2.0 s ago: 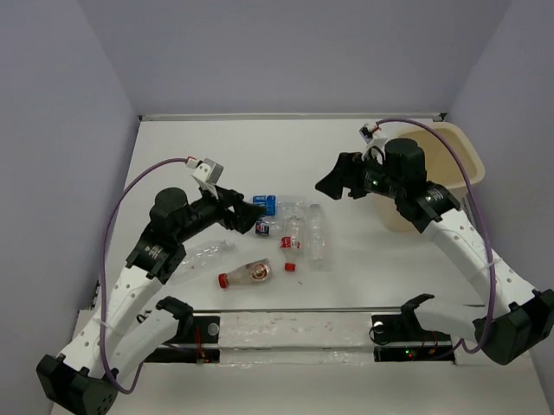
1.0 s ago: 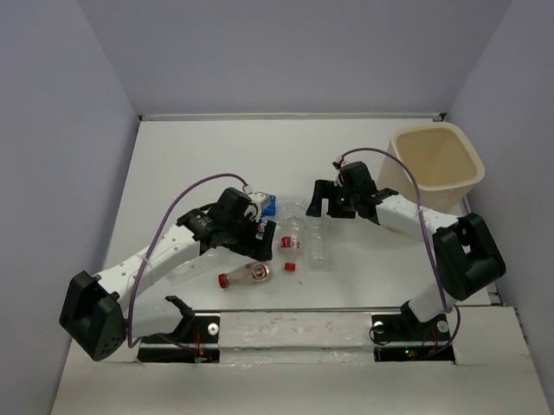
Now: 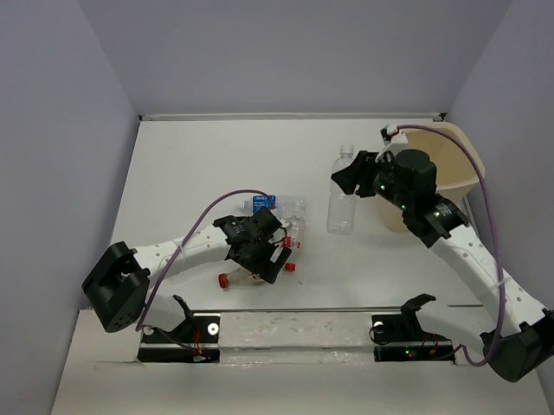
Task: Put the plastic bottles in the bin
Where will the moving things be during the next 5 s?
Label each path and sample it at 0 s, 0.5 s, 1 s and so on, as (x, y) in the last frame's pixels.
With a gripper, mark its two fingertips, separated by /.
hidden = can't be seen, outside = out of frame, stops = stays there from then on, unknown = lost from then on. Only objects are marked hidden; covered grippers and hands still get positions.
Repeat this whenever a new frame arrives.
clear unlabeled bottle: (343, 191) (447, 107) hidden hidden hidden hidden hidden hidden hidden hidden hidden
bottle with wide red cap: (247, 274) (255, 283) (290, 246) (297, 247) (290, 267) (289, 268) (287, 269) (287, 274) (289, 267) (324, 208) (377, 158)
red-label cola bottle: (293, 241) (293, 241) (298, 239) (311, 230) (326, 218) (317, 225) (308, 231) (308, 234) (310, 233) (355, 163) hidden
robot's left gripper: (249, 266)/(273, 282) (256, 276)/(265, 283) (280, 242)/(287, 246) (340, 170)/(346, 173) (292, 237)/(314, 254) (284, 254)/(303, 277) (275, 263)/(295, 284) (277, 271)/(292, 285) (280, 263)/(296, 277) (311, 209)/(331, 222) (380, 149)/(402, 163)
robot's right gripper: (332, 174)/(346, 173) (448, 82)/(469, 91) (441, 121)/(472, 136) (439, 129)/(457, 137) (351, 196)/(364, 196) (328, 209)/(349, 207) (311, 218)/(332, 214) (299, 228)/(317, 224) (306, 237)/(313, 236) (340, 168)/(352, 166) (437, 128)/(469, 142)

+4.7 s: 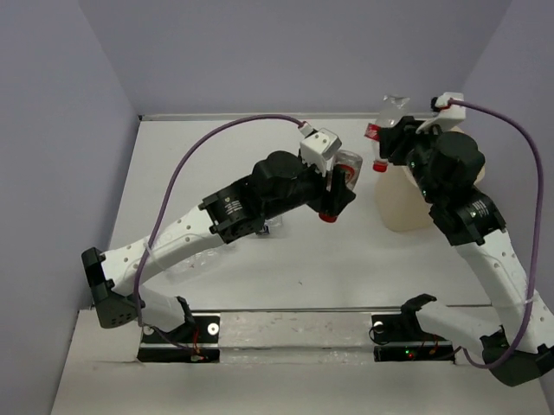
bottle with wide red cap: (341, 185) (395, 144) (426, 132) hidden hidden hidden (423, 176) (423, 176) (423, 176) (423, 176) hidden
clear unlabeled bottle: (197, 259) (197, 259) (197, 259) (197, 259) (197, 259) (197, 259) (197, 259) (196, 259) (189, 239) (243, 166) (393, 103)
robot's left gripper: (335, 182)/(356, 196) (400, 136)/(422, 149) (426, 111)/(447, 118) (424, 127)/(450, 137) (283, 130)/(313, 129) (202, 219)/(229, 203) (132, 199)/(152, 176) (122, 202)/(146, 180) (122, 203)/(148, 182) (127, 164)/(156, 153) (251, 181)/(281, 188)
robot's right gripper: (384, 127)/(400, 128) (427, 131)/(460, 144) (507, 153)/(507, 153) (450, 145)/(458, 146) (377, 167)/(387, 161) (270, 217)/(283, 200) (203, 262)/(202, 232) (189, 269)/(185, 241) (181, 263)/(181, 250) (204, 148)/(215, 134) (413, 76)/(433, 77)

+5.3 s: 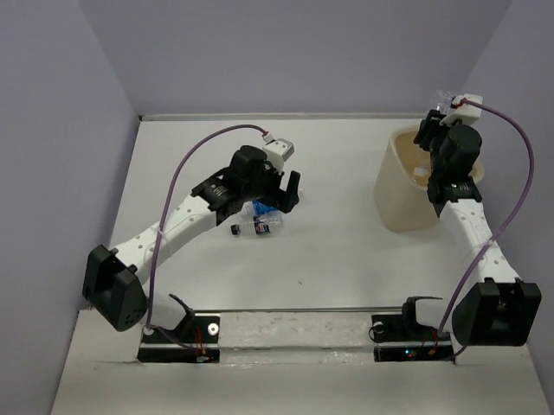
clear unlabeled bottle: (434, 132) (430, 169) hidden (429, 169) (429, 169) (429, 169) (429, 169) hidden hidden hidden hidden
blue-label water bottle: (273, 201) (273, 202) (273, 203) (271, 201) (253, 172) (235, 143) (222, 118) (251, 105) (280, 92) (365, 110) (421, 136)
small black-capped bottle: (258, 227) (258, 227) (258, 227) (258, 227) (258, 228) (258, 228) (264, 224) (343, 174) (423, 124) (417, 160) (415, 161)
robot's left gripper: (273, 187)/(298, 201) (277, 190)/(297, 209) (277, 189)/(296, 209) (276, 187)/(292, 203) (270, 167)/(287, 178) (226, 131)/(248, 132) (205, 107)/(229, 103) (210, 92)/(234, 90) (268, 77)/(287, 81) (367, 73)/(385, 81) (420, 110)/(437, 117)
robot's right gripper: (427, 119)/(444, 123) (424, 115)/(459, 122) (384, 152)/(409, 147) (321, 208)/(334, 192) (282, 242)/(291, 218) (266, 225)/(273, 199) (256, 240)/(258, 222) (283, 176)/(294, 160) (410, 123)/(433, 126) (455, 130)/(457, 131) (515, 146)/(515, 146)

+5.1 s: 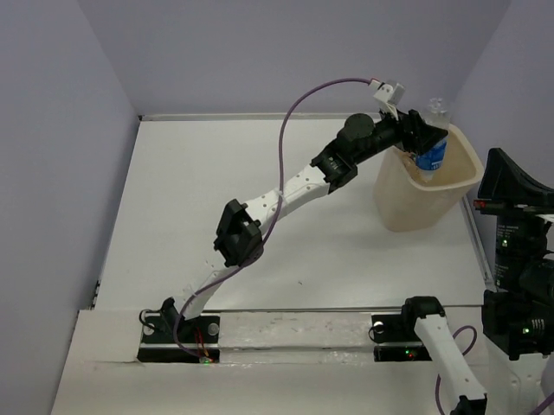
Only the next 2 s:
blue-label water bottle: (432, 141) (429, 144) (452, 172) stops
robot's left gripper: (423, 119)/(445, 129) (425, 112)/(450, 127) (400, 86)/(427, 105) (312, 142)/(340, 160) (211, 166)/(239, 180)
robot's right gripper: (497, 144)/(497, 144) (467, 144)/(467, 144) (472, 149)/(472, 149) (447, 176)/(482, 161) (399, 190)/(424, 175)

